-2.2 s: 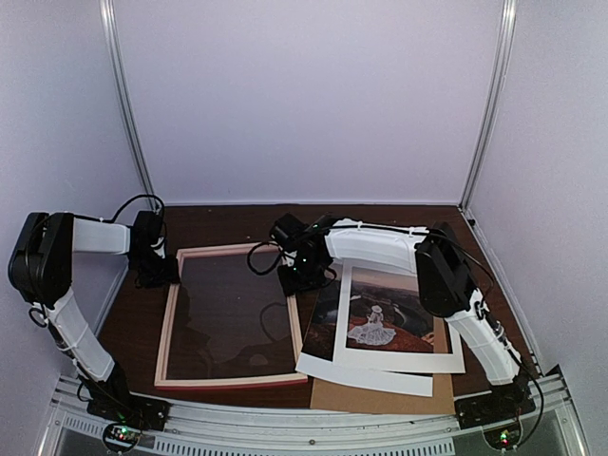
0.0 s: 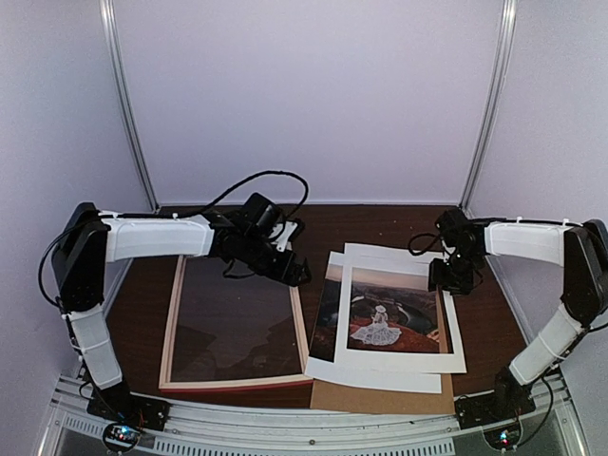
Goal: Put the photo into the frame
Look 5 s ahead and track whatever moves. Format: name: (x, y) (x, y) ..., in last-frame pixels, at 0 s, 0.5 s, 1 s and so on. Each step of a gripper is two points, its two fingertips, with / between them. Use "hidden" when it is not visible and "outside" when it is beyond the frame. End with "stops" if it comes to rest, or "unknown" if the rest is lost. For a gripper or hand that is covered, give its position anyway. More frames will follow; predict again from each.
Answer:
white mat border: (396, 309) (396, 309) (396, 309) (393, 308) (392, 307) (388, 306) (387, 305) (387, 304) (382, 303) (372, 301) (369, 301)
robot's left gripper: (286, 272)/(310, 279) (333, 295)/(349, 301) (333, 306)/(350, 310) (333, 308)/(349, 310) (337, 307)/(350, 307) (334, 302)/(348, 301) (331, 300)/(345, 300) (330, 299)/(344, 300) (324, 295)/(342, 297) (306, 292)/(328, 297) (296, 286)/(320, 293)
robot's right gripper: (430, 288)/(451, 292) (448, 302)/(467, 308) (445, 302)/(460, 309) (440, 304)/(452, 310) (438, 304)/(447, 309) (434, 304)/(444, 309) (437, 304)/(440, 305) (436, 299)/(436, 299) (439, 286)/(439, 286) (430, 274)/(431, 274) (426, 271)/(426, 272)

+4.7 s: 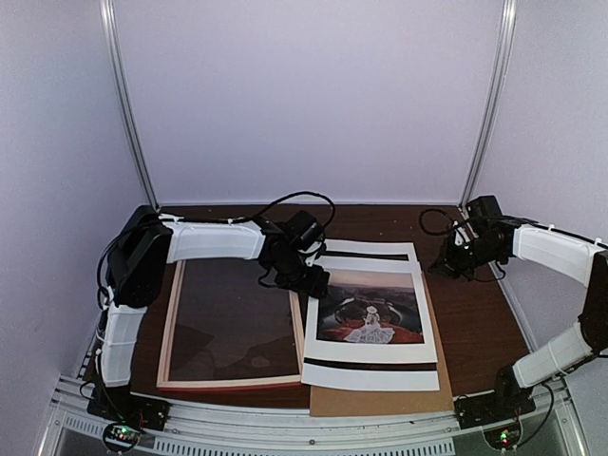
robot's right gripper: (428, 270)/(428, 271) (423, 274)/(423, 274) (419, 284)/(423, 286) (416, 297)/(421, 298) (415, 296)/(421, 298) (415, 295)/(421, 297) (417, 288)/(427, 290) (408, 258)/(420, 259) (408, 249)/(420, 250) (409, 251)/(419, 254) (409, 251)/(414, 254)

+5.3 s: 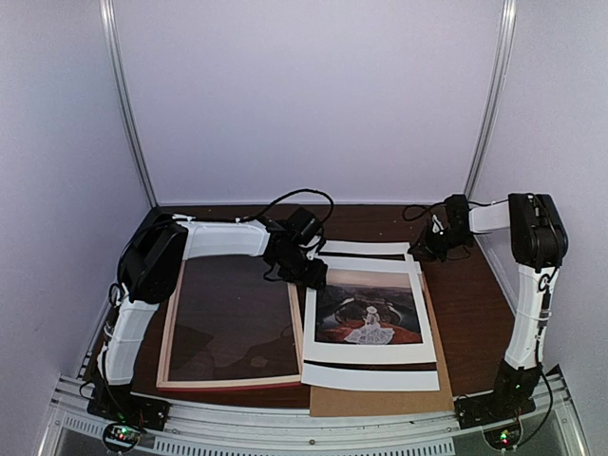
white mat border: (366, 302) (364, 303) (365, 297) (366, 273) (315, 254) (279, 267) (261, 301) (242, 304) (232, 309) stops
robot's left gripper: (304, 281)/(324, 286) (304, 281)/(324, 286) (304, 281)/(324, 286) (286, 256)/(316, 265) (211, 233)/(244, 236) (155, 226)/(191, 226) (159, 247)/(194, 248) (159, 251)/(194, 252) (159, 253)/(194, 254) stops
robot's right gripper: (408, 251)/(412, 254) (405, 252)/(408, 256) (405, 254)/(405, 254) (415, 210)/(416, 210) (360, 159)/(360, 160) (318, 195)/(318, 196) (305, 236)/(306, 237) (286, 244)/(286, 245) (276, 250)/(276, 250) (275, 253)/(278, 255) (275, 260)/(285, 264)

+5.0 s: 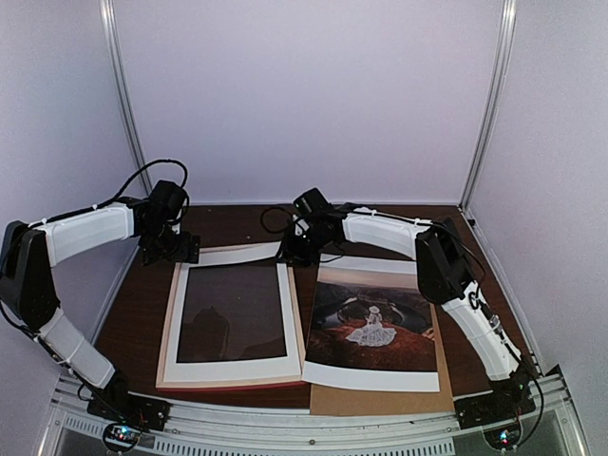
photo of woman in white dress: (371, 320) (371, 320) (371, 320) (371, 320) (371, 320) (371, 320) (371, 320) (370, 320) (366, 319) (362, 315) (355, 301)
robot's left gripper: (161, 256)/(196, 257) (162, 256)/(196, 257) (170, 256)/(203, 256) (243, 263)/(274, 269) (304, 280)/(328, 286) (309, 292)/(331, 297) (310, 296)/(330, 300) (313, 297)/(329, 300) (311, 296)/(322, 296) (318, 284)/(323, 284) (322, 278)/(323, 278)
robot's right gripper: (276, 261)/(286, 264) (278, 260)/(295, 264) (283, 259)/(301, 259) (370, 251)/(389, 252) (409, 290)/(427, 291) (414, 302)/(432, 303) (417, 311)/(434, 312) (412, 308)/(428, 310) (408, 307)/(423, 310) (406, 306)/(421, 309) (402, 304)/(418, 307)

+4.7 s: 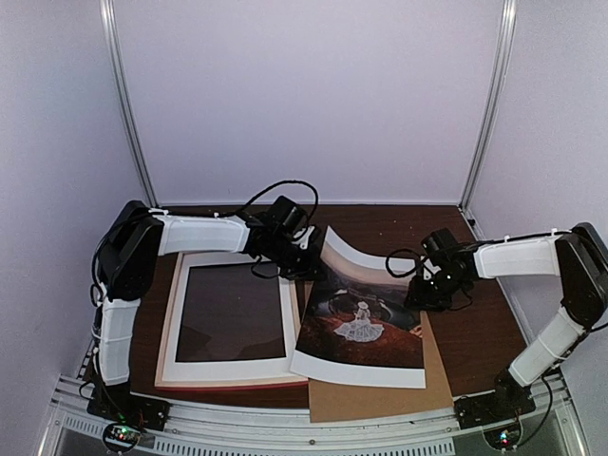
photo of woman in white dress: (360, 313) (351, 291) (341, 269) (333, 249) (330, 254) (332, 255) (334, 253) (335, 245) (324, 219) (295, 228) (276, 285)
robot's left gripper: (323, 278)/(326, 278) (319, 270)/(319, 270) (308, 231)/(308, 231) (297, 217)/(297, 217) (293, 218)/(293, 218) (291, 222)/(291, 222) (291, 219)/(291, 218) (278, 224)/(289, 204) (193, 213)/(218, 195) (137, 223)/(167, 207) (143, 241)/(175, 228)
robot's right gripper: (404, 306)/(419, 308) (394, 295)/(414, 297) (345, 247)/(371, 246) (294, 253)/(324, 244) (288, 265)/(315, 249) (298, 264)/(314, 252) (311, 257)/(313, 255) (323, 248)/(324, 248) (332, 204)/(332, 204) (283, 202)/(284, 201) (323, 277)/(323, 277)

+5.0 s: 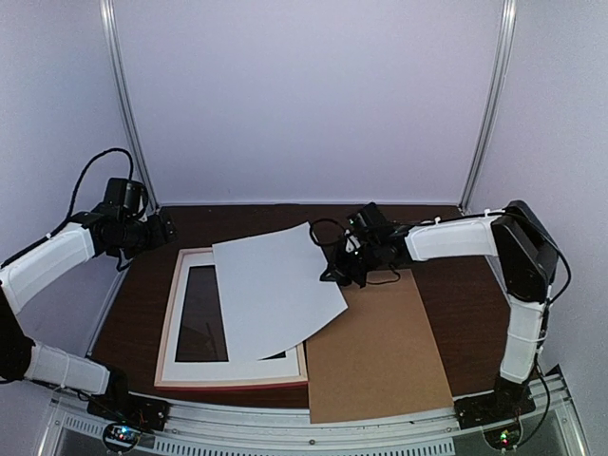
wooden picture frame: (233, 313) (233, 313) (233, 313) (233, 313) (233, 313) (233, 313) (233, 311) (237, 303) (240, 295) (244, 297) (251, 304)
white mat border: (232, 313) (232, 313) (232, 313) (232, 313) (232, 313) (232, 313) (232, 311) (236, 303) (239, 295) (243, 296) (250, 304)
brown backing board: (370, 339) (370, 339) (370, 339) (370, 339) (370, 339) (370, 339) (370, 339) (375, 339) (380, 339) stops
robot's left gripper: (143, 243)/(175, 231) (157, 274)/(188, 266) (167, 292)/(185, 288) (172, 293)/(182, 291) (168, 294)/(185, 290) (170, 297)/(180, 293) (173, 295)/(177, 293) (174, 293)/(179, 291) (178, 287)/(182, 284) (180, 288)/(184, 286) (190, 295)/(194, 292)
robot's right gripper: (322, 278)/(322, 278) (317, 287)/(318, 287) (319, 288)/(320, 289) (321, 287)/(321, 288) (322, 287)/(322, 287) (321, 286)/(322, 287) (321, 286)/(322, 286) (327, 278)/(327, 278) (326, 265)/(326, 265) (316, 263)/(317, 263) (313, 269)/(313, 270)

